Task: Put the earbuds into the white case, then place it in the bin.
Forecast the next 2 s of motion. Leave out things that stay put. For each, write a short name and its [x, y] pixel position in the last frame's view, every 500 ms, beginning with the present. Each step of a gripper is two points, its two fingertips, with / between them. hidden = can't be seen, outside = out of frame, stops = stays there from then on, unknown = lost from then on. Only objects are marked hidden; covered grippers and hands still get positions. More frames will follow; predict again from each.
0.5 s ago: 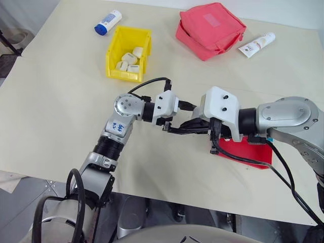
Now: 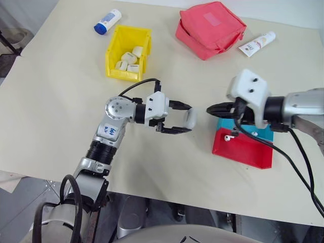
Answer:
white earbud case: [190, 118] [180, 102] [112, 46] [121, 53] [127, 58]
left gripper: [193, 108]/[192, 130] [179, 92]/[184, 114] [105, 41]/[122, 52] [109, 40]/[128, 53] [112, 39]/[133, 53]
right gripper: [207, 109]/[207, 111] [222, 110]/[214, 127] [217, 95]/[207, 119] [214, 89]/[205, 113] [213, 85]/[204, 110]

